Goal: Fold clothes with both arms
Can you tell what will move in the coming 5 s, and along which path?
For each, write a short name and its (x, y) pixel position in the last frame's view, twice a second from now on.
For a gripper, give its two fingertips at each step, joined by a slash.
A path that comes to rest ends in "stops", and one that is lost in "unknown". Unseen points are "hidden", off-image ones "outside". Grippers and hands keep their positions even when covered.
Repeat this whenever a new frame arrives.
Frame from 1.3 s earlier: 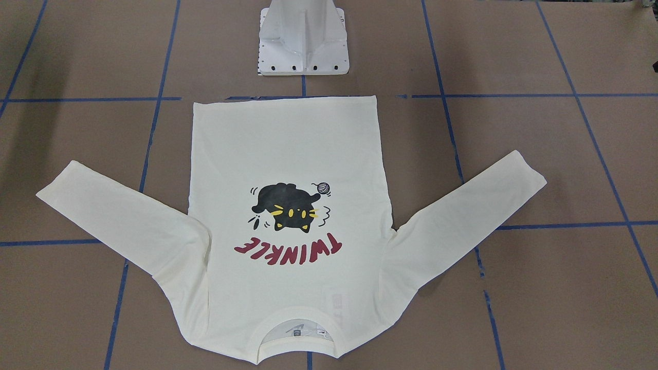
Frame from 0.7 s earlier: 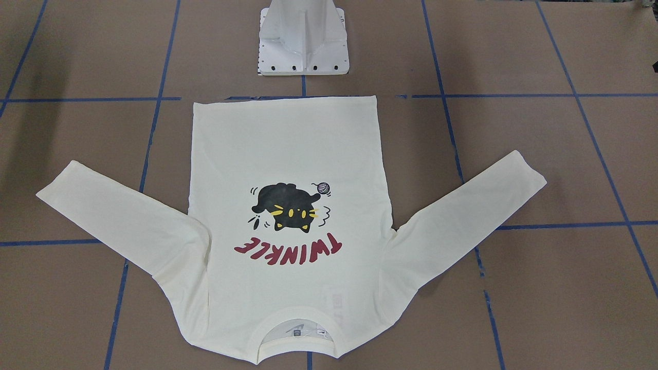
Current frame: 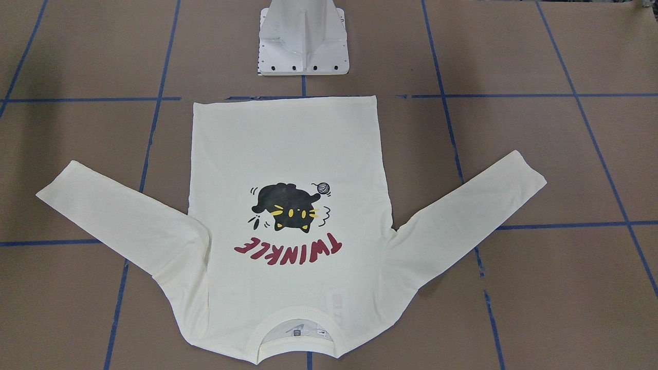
cream long-sleeved shirt with cat print: (292, 226) (292, 226) (292, 226) (292, 226) (292, 226) (292, 226) (292, 226) (292, 226) (298, 226) (305, 227) (309, 227)
robot's right gripper: outside outside outside (24, 176)/outside (47, 197)/(24, 201) (50, 196)/(32, 199) (49, 194)/(34, 197) (48, 196)/(48, 196) (66, 183)/(66, 183) (124, 183)/(123, 183) (218, 182)/(217, 183)

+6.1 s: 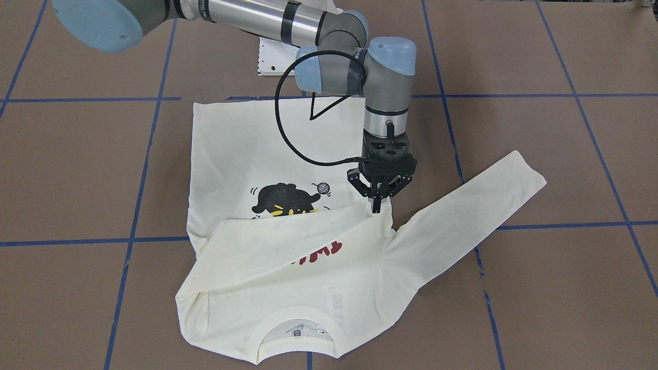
robot's left gripper: outside outside outside (655, 117)/(612, 97) (607, 130)/(568, 113) (572, 139)/(535, 126) (556, 151)/(522, 139) (539, 160)/(507, 147) (531, 162)/(508, 153) (522, 161)/(514, 158) (510, 158)/(510, 157)
robot's right gripper: (375, 212)/(374, 212) (403, 213)/(384, 212) (406, 224)/(360, 220) (325, 243)/(274, 243) (161, 249)/(105, 263) (39, 211)/outside (23, 194)/outside (22, 189)/outside stops

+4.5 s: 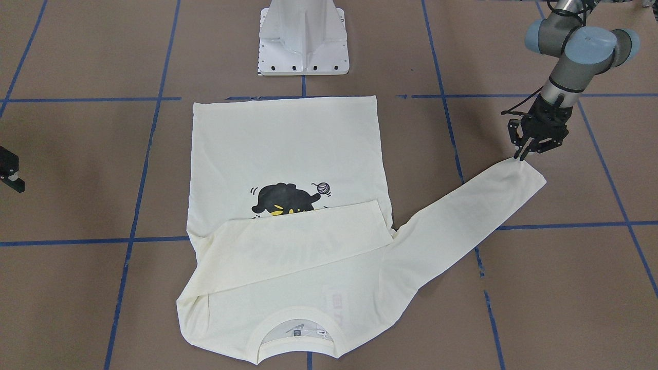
cream long-sleeved shirt with cat print: (315, 227) (314, 228) (311, 228) (302, 229) (294, 229) stops
robot's left gripper: (521, 161)/(514, 158) (510, 158)/(509, 158) (493, 187)/(492, 186) (418, 197)/(417, 197) (290, 213)/(289, 213) (243, 207)/(242, 207) (226, 206)/(222, 205) (234, 201)/(201, 189) (314, 201)/(273, 182) (431, 197)/(389, 174) (512, 192)/(467, 168)
robot's right gripper: (21, 189)/outside (18, 190)/outside (14, 189)/outside (9, 190)/outside (6, 189)/outside (4, 190)/outside (4, 189)/outside (7, 190)/outside (67, 195)/(14, 213) (177, 207)/(129, 214) (259, 222)/(218, 218)

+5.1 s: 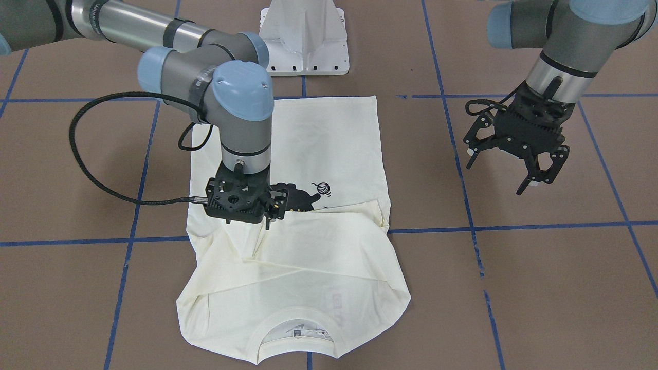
robot's left gripper: (516, 192)/(471, 168) (520, 191)/(475, 167) (521, 191)/(475, 168) (520, 191)/(475, 168) (519, 191)/(474, 168) (519, 191)/(474, 167) (519, 190)/(473, 166) (518, 190)/(472, 166) (479, 189)/(436, 177) (420, 223)/(387, 223) (393, 225)/(366, 226)
robot's right gripper: (267, 226)/(228, 220) (271, 233)/(248, 227) (273, 237)/(255, 233) (272, 236)/(258, 233) (262, 236)/(262, 236) (248, 245)/(248, 245) (220, 255)/(219, 255) (238, 248)/(218, 249) (236, 232)/(189, 238) (183, 230)/(131, 241) (167, 227)/(114, 240)

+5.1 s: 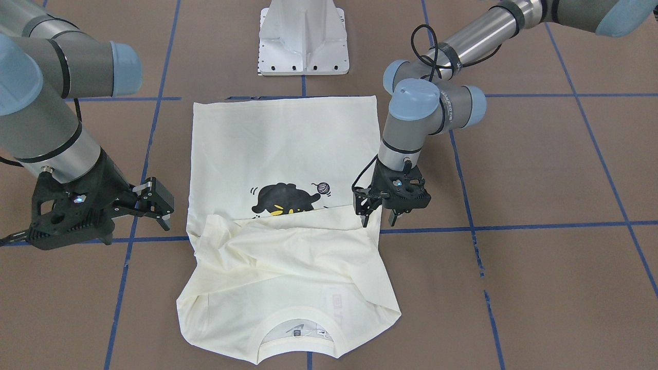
robot's left gripper: (390, 225)/(365, 225) (382, 222)/(360, 223) (373, 225)/(370, 225) (372, 225)/(371, 225) (384, 228)/(363, 226) (391, 229)/(360, 225) (390, 231)/(363, 227) (383, 229)/(362, 225) (376, 231)/(373, 230) (395, 237)/(391, 237) (410, 240)/(399, 237)

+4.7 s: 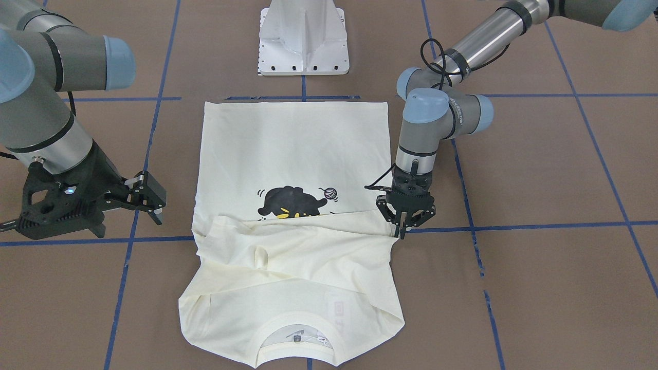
robot's left gripper: (401, 238)/(397, 237) (415, 238)/(394, 233) (421, 203)/(384, 195) (417, 152)/(386, 144) (392, 126)/(375, 124) (392, 115)/(375, 115) (390, 111)/(373, 110) (387, 108)/(372, 107) (380, 108)/(378, 108) (377, 104)/(376, 104) (373, 102)/(372, 102)
robot's right gripper: (159, 221)/(106, 233) (160, 217)/(107, 228) (187, 160)/(144, 162) (199, 116)/(168, 118) (200, 99)/(174, 98) (201, 98)/(176, 96) (202, 97)/(177, 96) (203, 97)/(178, 96) (205, 96)/(179, 95) (206, 95)/(182, 93) (207, 97)/(187, 92)

